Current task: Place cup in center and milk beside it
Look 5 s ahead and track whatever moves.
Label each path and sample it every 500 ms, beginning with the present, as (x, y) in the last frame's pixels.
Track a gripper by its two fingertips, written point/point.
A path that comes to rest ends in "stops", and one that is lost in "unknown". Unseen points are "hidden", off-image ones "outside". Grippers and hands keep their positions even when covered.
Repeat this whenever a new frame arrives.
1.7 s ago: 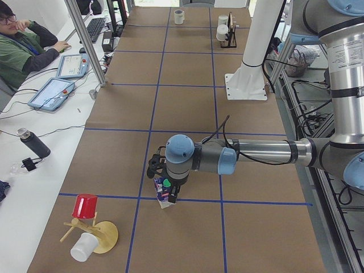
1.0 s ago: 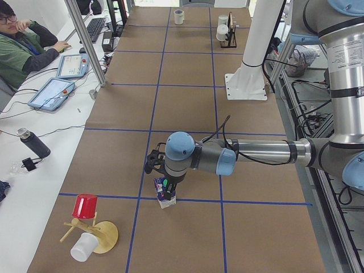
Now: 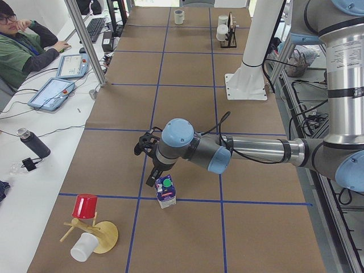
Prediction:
white mug: (179, 17) (179, 17) (179, 17) (179, 17) (175, 15) (171, 13) (169, 24) (170, 43) (179, 63) (182, 69) (185, 74)
right gripper: outside outside outside (181, 17)/(181, 14) (177, 15)/(177, 12) (173, 13)/(173, 10) (169, 24)/(170, 21) (169, 43)/(169, 40) (177, 63)/(178, 60) (180, 69)/(181, 66) (182, 75)/(183, 72)

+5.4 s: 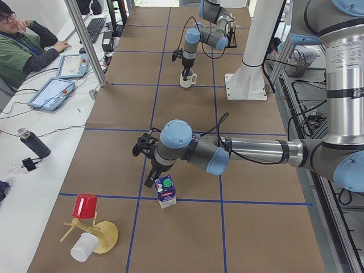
left gripper: (148, 187)/(154, 177) (148, 187)/(154, 178) (150, 188)/(156, 179) (156, 191)/(161, 181) (161, 194)/(165, 184) (166, 197)/(169, 187) (168, 202)/(170, 192) (168, 204)/(170, 193) (165, 202)/(166, 191) stops
right gripper: (184, 80)/(185, 76) (180, 77)/(181, 72) (177, 74)/(179, 69) outside outside outside outside outside outside outside outside

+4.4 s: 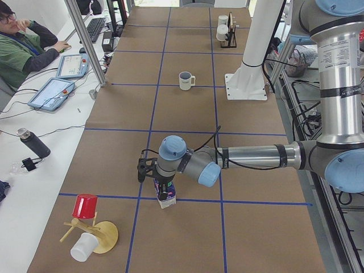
blue and white milk carton: (165, 192) (165, 192) (165, 192) (165, 193) (162, 180) (157, 158) (153, 135) (156, 108) (166, 97) (176, 89) (182, 86)
left gripper: (163, 200)/(164, 189) (163, 201)/(164, 190) (163, 202)/(164, 191) (164, 200)/(164, 192) (160, 183)/(161, 177) (154, 156)/(155, 150) (148, 129)/(150, 124) (152, 100)/(153, 96) (162, 89)/(164, 85) (174, 80)/(175, 77) (180, 78)/(180, 74)

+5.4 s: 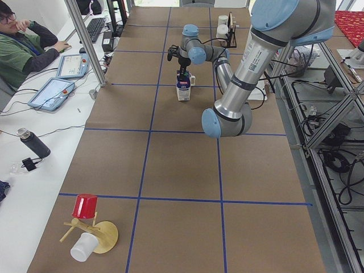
left gripper: (181, 78)/(182, 74) (168, 90)/(169, 85) (155, 102)/(157, 96) (142, 114)/(144, 107) (145, 154)/(148, 146) (150, 198)/(153, 188) (156, 219)/(158, 209) (161, 225)/(163, 214) stops

